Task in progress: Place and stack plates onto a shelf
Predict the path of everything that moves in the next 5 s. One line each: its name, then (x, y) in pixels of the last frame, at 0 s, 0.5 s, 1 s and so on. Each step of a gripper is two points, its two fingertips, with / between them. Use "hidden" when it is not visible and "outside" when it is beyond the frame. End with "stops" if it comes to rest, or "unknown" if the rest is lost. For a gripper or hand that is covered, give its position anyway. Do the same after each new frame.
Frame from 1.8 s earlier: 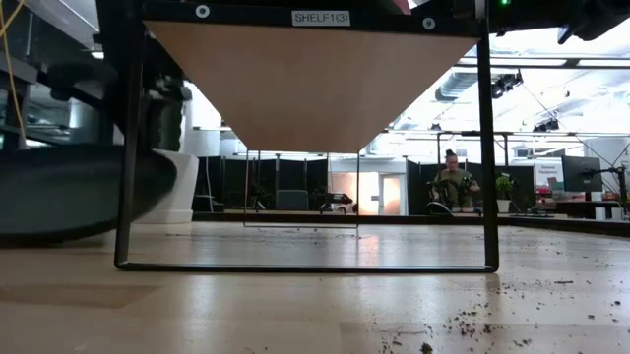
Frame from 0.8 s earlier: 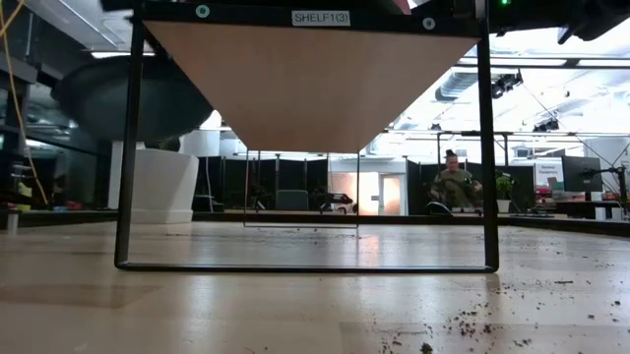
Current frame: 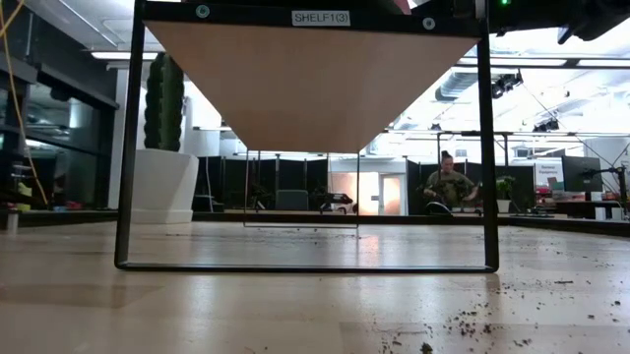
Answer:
left gripper: outside outside outside outside outside outside (239, 20)/(239, 10) (240, 48)/(240, 38) (238, 62)/(238, 52) (237, 65)/(237, 55) (233, 75)/(234, 51)

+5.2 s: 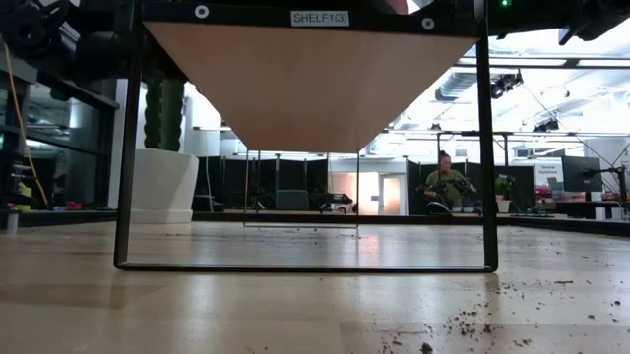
left gripper: (230, 81)/(232, 47) (213, 75)/(214, 32) (191, 81)/(194, 33) (168, 90)/(173, 37) (144, 99)/(152, 41) (133, 112)/(142, 54) (126, 124)/(135, 67) (126, 124)/(135, 67) (125, 127)/(134, 70) (122, 131)/(133, 79) (122, 121)/(134, 63)
right gripper: (396, 27)/(396, 17) (396, 27)/(396, 17) (396, 27)/(396, 17) (396, 28)/(397, 17) (396, 29)/(398, 17) (425, 54)/(426, 44) (458, 84)/(459, 78) (477, 112)/(478, 105) (476, 124)/(477, 118) (479, 115)/(480, 109) (486, 84)/(487, 76)

